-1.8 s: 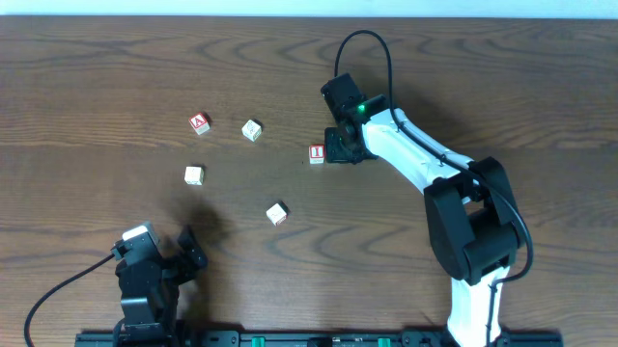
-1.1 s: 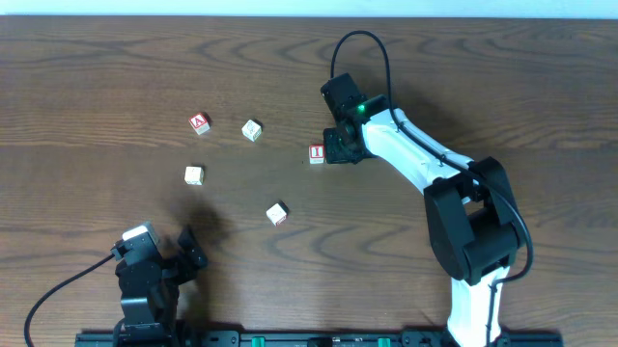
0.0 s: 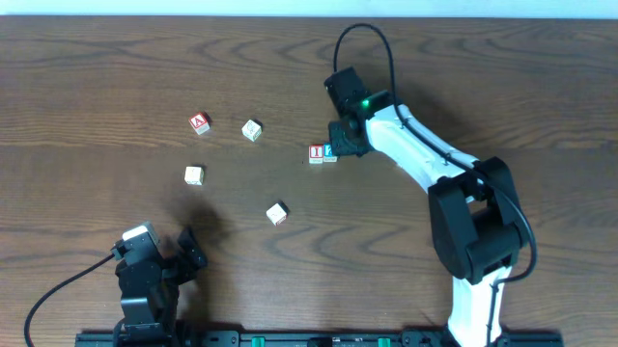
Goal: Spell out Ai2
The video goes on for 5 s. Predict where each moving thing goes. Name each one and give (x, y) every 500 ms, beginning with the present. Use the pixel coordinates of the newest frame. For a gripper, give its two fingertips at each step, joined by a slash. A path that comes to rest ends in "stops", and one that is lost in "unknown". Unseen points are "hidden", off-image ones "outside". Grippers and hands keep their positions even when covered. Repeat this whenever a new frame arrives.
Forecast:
robot's left gripper: (144, 244)/(187, 227) (144, 244)/(187, 227) (144, 244)/(187, 227) (144, 244)/(187, 227) (144, 244)/(187, 227) (146, 243)/(189, 227) (159, 235)/(201, 223) (144, 206)/(188, 192) (140, 156)/(186, 144) (144, 92)/(190, 83) (169, 91)/(210, 81)
robot's right gripper: (351, 143)/(351, 143) (376, 114)/(376, 114) (426, 200)/(426, 200) (401, 223)/(450, 222) stops

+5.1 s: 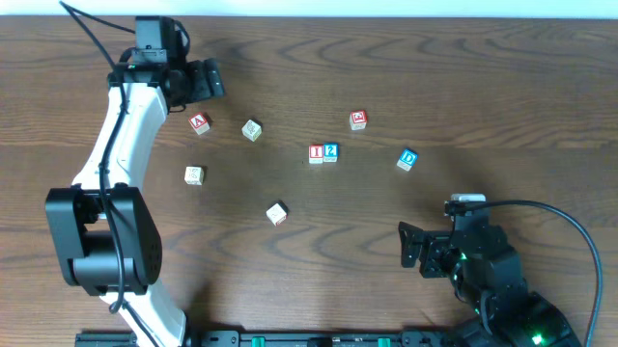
robot's left gripper: (179, 90)/(220, 80) (195, 86)/(233, 71) (178, 114)/(214, 90) (172, 106)/(207, 77) (179, 123)/(208, 96) (183, 131)/(210, 105) (187, 133)/(212, 111) (183, 130)/(206, 111) (183, 129)/(206, 112) (187, 130)/(208, 114) (190, 135)/(208, 121)

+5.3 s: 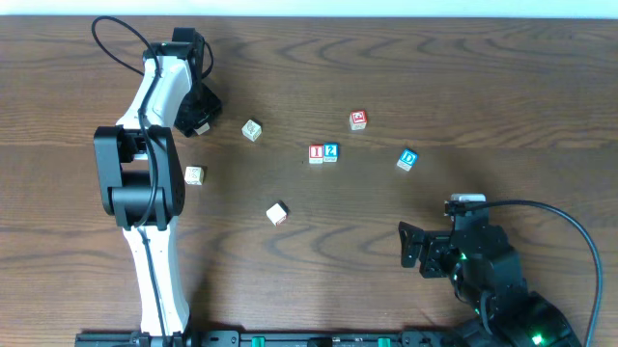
red letter A block: (199, 123) (199, 124) (199, 126) (202, 121) (214, 93) hidden (289, 122) (289, 133) (291, 136) (292, 133) hidden
robot's left gripper: (192, 134)/(207, 122) (193, 132)/(205, 124) (195, 132)/(204, 126) (195, 136)/(203, 130) (202, 104)/(212, 98) (277, 97)/(289, 97) (282, 124)/(293, 124) (287, 138)/(298, 139) (286, 141)/(297, 142) (287, 136)/(298, 136) (286, 132)/(297, 131)

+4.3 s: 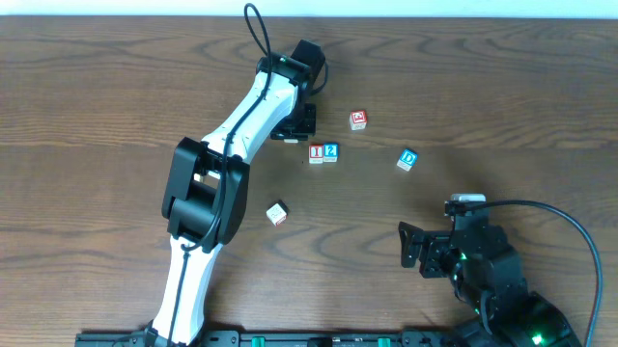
robot's left gripper: (286, 137)/(297, 137) (290, 129)/(301, 129) (281, 145)/(292, 145) (282, 148)/(293, 148) (285, 151)/(296, 150) (289, 153)/(300, 153) (288, 150)/(299, 150) (289, 157)/(300, 156) stops

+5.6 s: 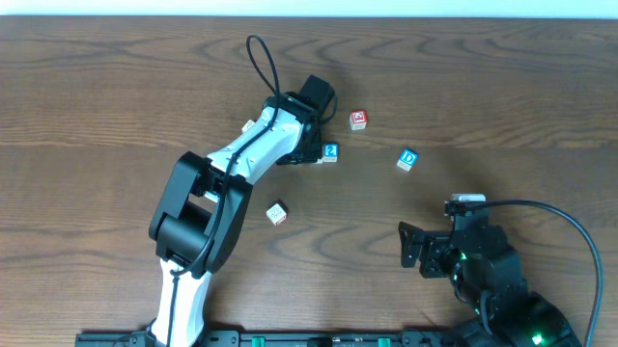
robot's left gripper: (290, 156)/(305, 155) (291, 154)/(306, 153) (288, 152)/(305, 151) (288, 147)/(305, 146) (287, 139)/(306, 138) (278, 137)/(293, 137) (280, 139)/(287, 139) (281, 140)/(282, 140) (284, 146)/(285, 146) stops

